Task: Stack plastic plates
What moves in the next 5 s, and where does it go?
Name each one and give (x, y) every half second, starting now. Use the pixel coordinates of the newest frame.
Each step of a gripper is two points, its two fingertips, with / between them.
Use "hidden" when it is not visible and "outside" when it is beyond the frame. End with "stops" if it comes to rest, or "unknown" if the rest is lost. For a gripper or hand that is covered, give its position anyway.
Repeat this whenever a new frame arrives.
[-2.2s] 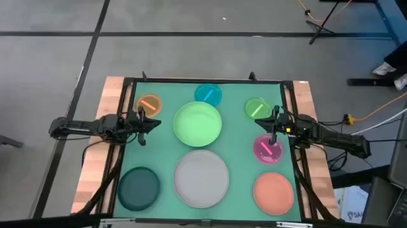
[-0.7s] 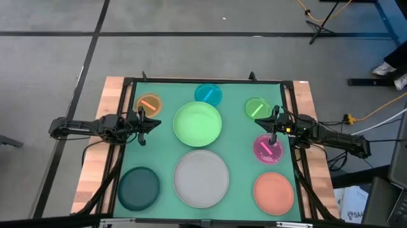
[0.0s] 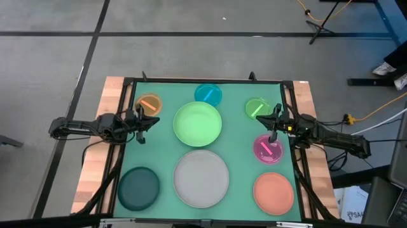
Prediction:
light green plate: (197, 124) (197, 124) (197, 124) (197, 124) (197, 124) (197, 124) (197, 124) (198, 124) (203, 126) (208, 128) (211, 129)
robot's left gripper: (159, 118)/(159, 119) (159, 117)/(159, 117) (163, 117)/(163, 118) (168, 123)/(168, 124) (170, 124)/(170, 125) (169, 119)/(169, 119) (168, 115)/(168, 115) stops
robot's right gripper: (256, 118)/(256, 117) (254, 115)/(254, 115) (244, 114)/(244, 114) (231, 121)/(231, 121) (221, 127)/(221, 127) (217, 117)/(220, 111) (216, 118)/(220, 113) (217, 116)/(219, 114) (218, 110)/(218, 110) (219, 106)/(219, 106) (221, 107)/(221, 107)

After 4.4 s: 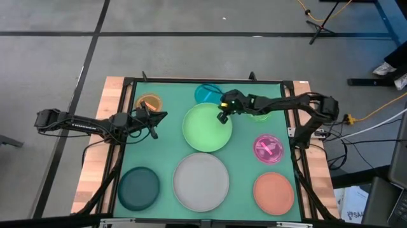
light green plate: (207, 127) (210, 129) (212, 130) (213, 130) (214, 131) (213, 132) (215, 129) (215, 132) (210, 155) (206, 172) (201, 182)
robot's left gripper: (167, 113)/(167, 113) (167, 113)/(167, 113) (167, 113)/(167, 113) (167, 113)/(167, 113) (167, 113)/(167, 113) (166, 111)/(166, 111) (166, 111)/(167, 112) (167, 111)/(167, 112) (167, 112)/(167, 112) (169, 118)/(169, 118) (171, 132)/(171, 137)
robot's right gripper: (219, 107)/(219, 107) (220, 107)/(220, 107) (223, 112)/(223, 111) (224, 115)/(226, 111) (224, 116)/(225, 115) (224, 113)/(224, 113) (225, 109)/(225, 109) (223, 111)/(223, 111) (213, 132)/(213, 132) (207, 147)/(207, 147) (204, 155)/(204, 153)

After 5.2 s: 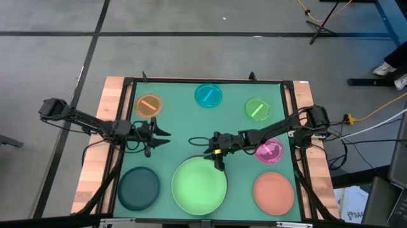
light green plate: (199, 186) (199, 186) (198, 186) (198, 186) (194, 182) (188, 175) (187, 173) (188, 172) (190, 165) (193, 153) (195, 149)
large grey plate: (201, 183) (201, 183) (200, 183) (200, 183) (197, 179) (190, 173) (188, 170) (189, 170) (190, 167) (193, 157) (196, 153)
robot's left gripper: (171, 136)/(170, 141) (168, 146)/(167, 151) (167, 149)/(166, 154) (168, 148)/(166, 153) (168, 148)/(166, 153) (168, 151)/(166, 156) (162, 182)/(159, 187) (165, 199)/(162, 205) (171, 190)/(169, 195) (178, 181)/(176, 186) (183, 172)/(181, 177)
robot's right gripper: (204, 157)/(204, 153) (222, 170)/(222, 164) (228, 201)/(228, 195) (224, 209)/(224, 203) (220, 204)/(219, 198) (216, 187)/(216, 181) (218, 184)/(218, 179) (218, 185)/(219, 180) (218, 185)/(219, 180) (226, 177)/(227, 171) (237, 165)/(238, 159)

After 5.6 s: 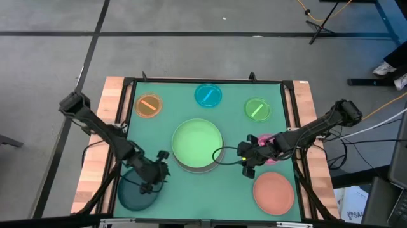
dark teal plate: (139, 189) (139, 189) (139, 189) (139, 189) (139, 189) (139, 189) (139, 190) (139, 192) (139, 193) (139, 193) (154, 182)
robot's left gripper: (170, 176)/(167, 181) (172, 174)/(169, 179) (173, 171)/(171, 177) (171, 170)/(168, 178) (153, 160)/(150, 168) (143, 160)/(142, 167) (142, 161)/(141, 167) (144, 165)/(142, 172) (143, 168)/(142, 175) (143, 171)/(143, 172) (147, 173)/(146, 173)
robot's right gripper: (236, 162)/(238, 156) (238, 163)/(240, 157) (261, 173)/(264, 164) (250, 168)/(253, 158) (235, 164)/(238, 154) (226, 165)/(229, 154) (226, 163)/(228, 152) stops

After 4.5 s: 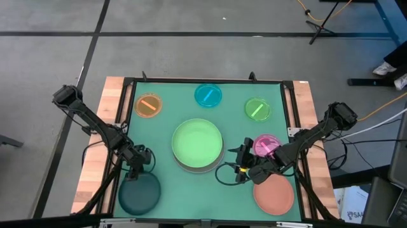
dark teal plate: (139, 193) (154, 182) (169, 171) (183, 161) (191, 151) (197, 144) stops
salmon plate: (273, 194) (273, 194) (273, 194) (273, 194) (273, 194) (273, 194) (273, 194) (273, 194) (273, 194) (267, 193) (258, 192)
robot's left gripper: (143, 171)/(143, 172) (147, 173)/(146, 173) (164, 161)/(164, 161) (179, 136)/(179, 136) (187, 126)/(187, 127) (190, 128)/(190, 128) (187, 128)/(187, 132) (184, 149)/(183, 153) (182, 157)/(181, 161) stops
robot's right gripper: (225, 161)/(228, 151) (225, 161)/(228, 151) (225, 161)/(228, 151) (225, 160)/(228, 150) (226, 158)/(229, 147) (226, 158)/(229, 147) (229, 163)/(231, 152) (245, 166)/(248, 156) (259, 181)/(260, 171) (263, 180)/(263, 170) (262, 174)/(262, 174)

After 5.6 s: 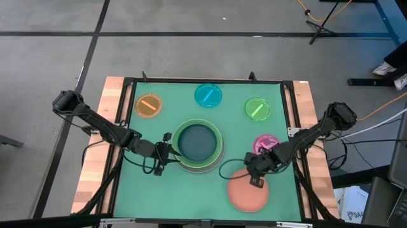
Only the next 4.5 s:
salmon plate: (248, 191) (229, 171) (210, 152) (198, 141) stops
small translucent magenta plate: (268, 149) (268, 149) (268, 149) (268, 149) (268, 149) (268, 149) (269, 149) (268, 147) (256, 140) (234, 133)
robot's right gripper: (253, 172)/(253, 172) (233, 157)/(233, 157) (216, 133)/(216, 133) (211, 127)/(211, 127) (211, 130)/(214, 126) (235, 144)/(239, 138) (252, 151)/(257, 147) (254, 150)/(257, 148) (251, 147)/(251, 147) (234, 142)/(234, 142)

